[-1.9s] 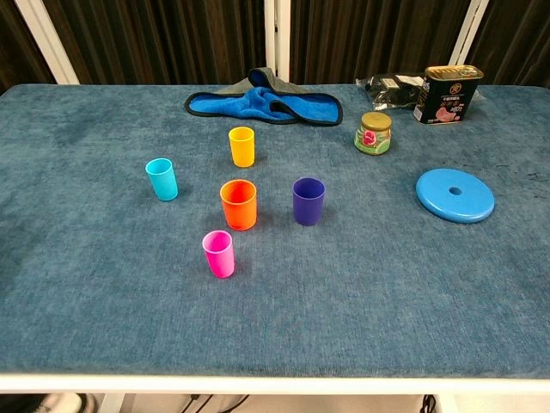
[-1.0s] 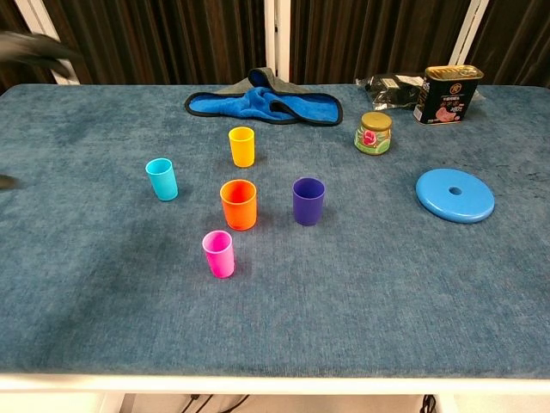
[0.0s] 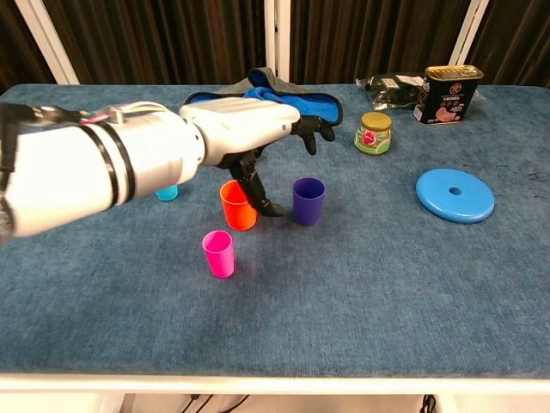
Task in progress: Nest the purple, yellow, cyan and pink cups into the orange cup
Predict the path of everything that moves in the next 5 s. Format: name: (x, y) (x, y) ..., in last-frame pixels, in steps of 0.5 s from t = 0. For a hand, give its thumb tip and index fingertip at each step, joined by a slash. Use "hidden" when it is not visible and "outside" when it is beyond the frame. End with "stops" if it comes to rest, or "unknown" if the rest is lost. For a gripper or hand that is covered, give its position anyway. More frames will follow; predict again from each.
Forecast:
purple cup: (308, 201) (308, 201) (307, 202) (308, 198) (309, 167) (240, 148) (231, 171) (235, 193) (238, 202) stops
white and black robot hand: (283, 212)/(313, 152) (294, 216)/(309, 172) (296, 215)/(302, 178) (299, 211)/(299, 178) (302, 180)/(298, 145) (232, 162)/(226, 125) (224, 185)/(218, 150) (228, 187)/(235, 148) (233, 146)/(241, 107) (223, 149)/(228, 114) (234, 158)/(235, 128)

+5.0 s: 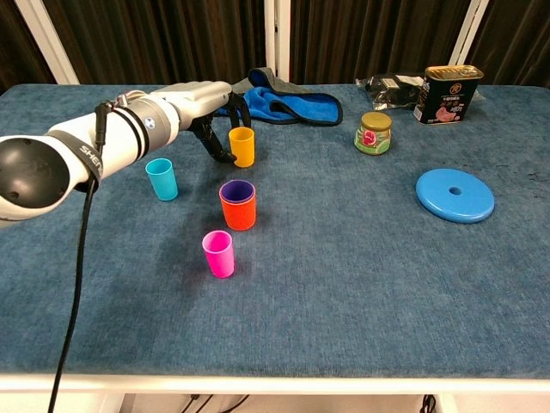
yellow cup: (242, 146) (243, 145) (265, 133) (226, 151) (215, 168) (221, 179) (233, 199) (234, 205) stops
white and black robot hand: (235, 158)/(235, 129) (242, 154)/(236, 127) (265, 142)/(257, 111) (226, 161)/(218, 126) (215, 178)/(206, 144) (222, 190)/(212, 157) (226, 198)/(227, 167) (198, 152)/(203, 116) (150, 167)/(156, 137) (153, 184)/(158, 156) (158, 186)/(156, 160)

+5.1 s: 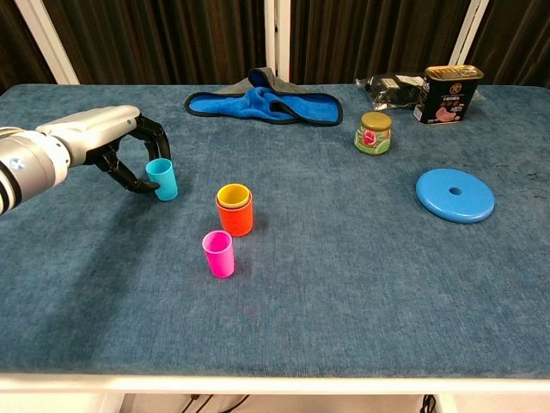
cyan cup: (162, 179) (164, 175) (192, 150) (221, 165) (228, 181) (227, 192) (233, 205) stops
white and black robot hand: (158, 186)/(155, 160) (160, 182)/(153, 156) (188, 159)/(176, 132) (216, 174)/(204, 149) (223, 191)/(212, 167) (206, 201)/(204, 169) (173, 207)/(186, 164) (163, 263)/(175, 217) (181, 272)/(189, 229) (192, 280)/(199, 238) (207, 278)/(209, 238)

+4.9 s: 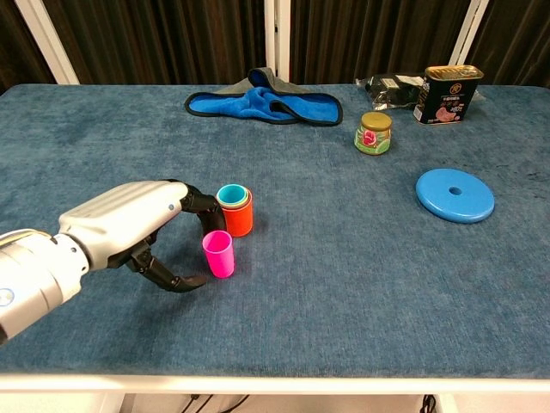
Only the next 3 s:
pink cup: (219, 254) (219, 254) (217, 255) (205, 227) (212, 183) (222, 173) (229, 195)
white and black robot hand: (205, 280)/(209, 238) (211, 274)/(211, 237) (211, 270)/(206, 238) (201, 241)/(192, 209) (209, 196)/(197, 169) (220, 185)/(206, 164) (214, 187)/(208, 126)

